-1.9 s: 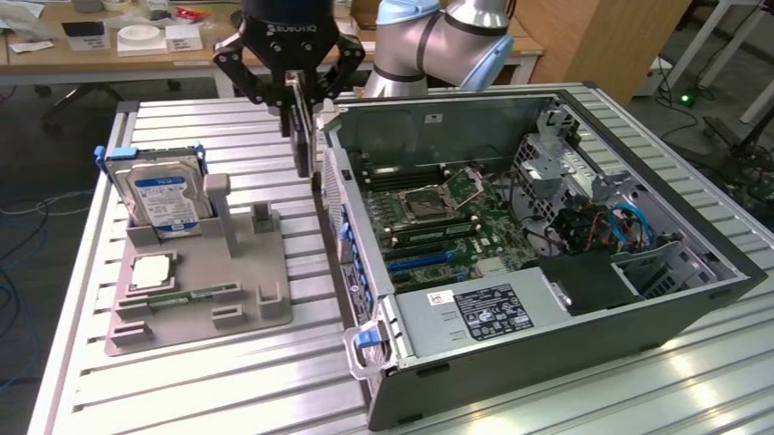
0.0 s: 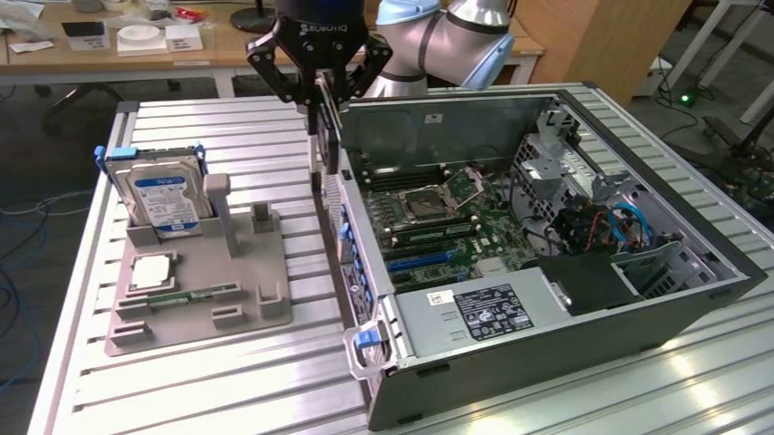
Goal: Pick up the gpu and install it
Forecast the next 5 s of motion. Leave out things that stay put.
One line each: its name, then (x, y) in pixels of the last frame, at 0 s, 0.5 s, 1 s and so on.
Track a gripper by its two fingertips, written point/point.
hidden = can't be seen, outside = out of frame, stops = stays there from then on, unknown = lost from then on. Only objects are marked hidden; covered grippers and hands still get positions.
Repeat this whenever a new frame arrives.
graphics card: (327, 126) (334, 126) (340, 126) (345, 126) (351, 126) (357, 125) (362, 124) (368, 124) (375, 124) (380, 123) (386, 123)
gripper: (330, 129)/(312, 131) (336, 129)/(318, 130) (341, 128)/(323, 130) (346, 128)/(329, 129) (350, 128)/(333, 129) (356, 127)/(339, 129) (361, 127)/(344, 128) (366, 126)/(349, 128) (371, 126)/(355, 127) (378, 125)/(361, 127) (382, 125)/(366, 126)

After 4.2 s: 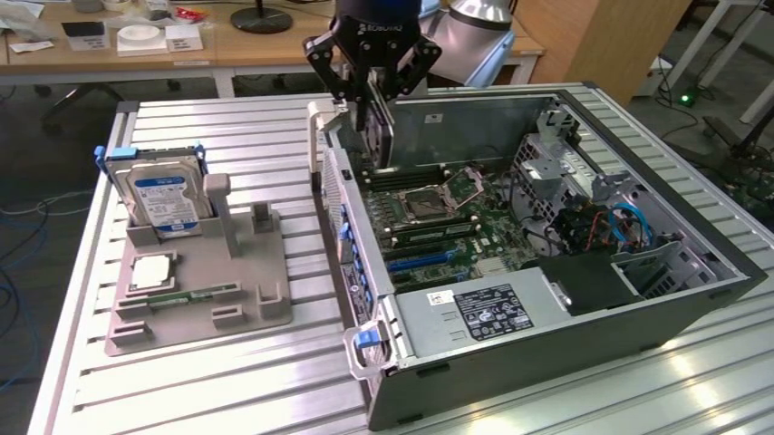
graphics card: (377, 123) (383, 123) (388, 123) (393, 122) (398, 122) (404, 122) (411, 121) (417, 121) (424, 120) (431, 120) (437, 119)
gripper: (373, 126)/(357, 127) (379, 125)/(363, 127) (385, 125)/(368, 126) (389, 124)/(373, 126) (395, 124)/(379, 125) (400, 124)/(384, 125) (405, 123)/(389, 125) (410, 123)/(395, 124) (418, 122)/(402, 123) (424, 122)/(409, 123) (430, 122)/(415, 123)

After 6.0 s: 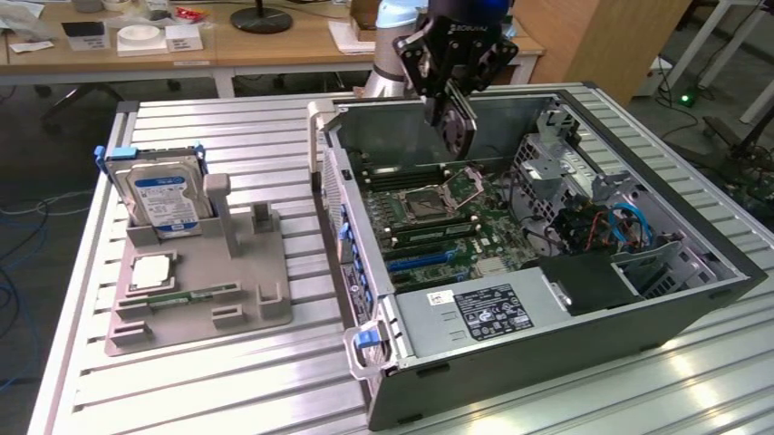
graphics card: (453, 117) (461, 117) (469, 116) (476, 116) (481, 115) (484, 114) (488, 113) (496, 113) (502, 112) stops
gripper: (445, 120)/(430, 122) (453, 120)/(439, 121) (461, 119)/(447, 120) (469, 119)/(455, 120) (474, 118)/(460, 119) (476, 118)/(462, 119) (480, 118)/(465, 119) (487, 117)/(473, 118) (495, 117)/(480, 118) stops

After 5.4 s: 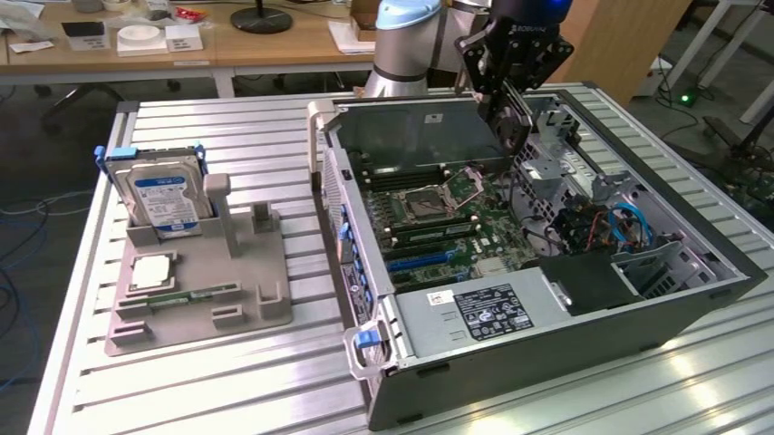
graphics card: (505, 112) (505, 112) (505, 111) (504, 109) (502, 108) (500, 106) (498, 104) (496, 103) (494, 102) stops

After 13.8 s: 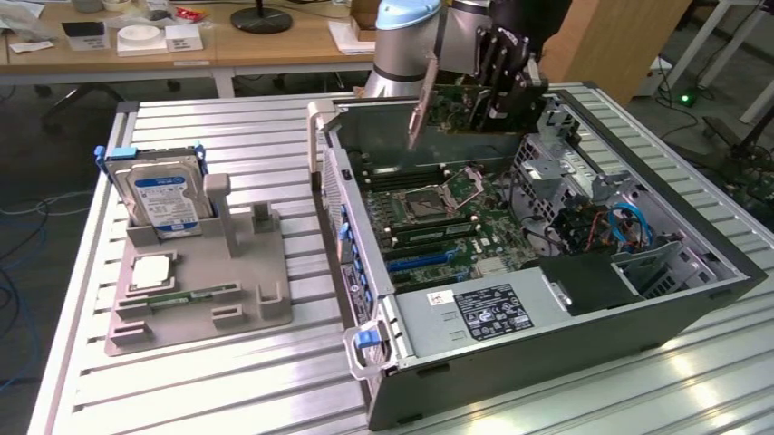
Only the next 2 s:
graphics card: (474, 108) (474, 112) (475, 116) (475, 121) (475, 123)
gripper: (480, 121)/(485, 130) (481, 124)/(487, 133) (481, 128)/(487, 138) (481, 132)/(487, 142) (477, 137)/(483, 146)

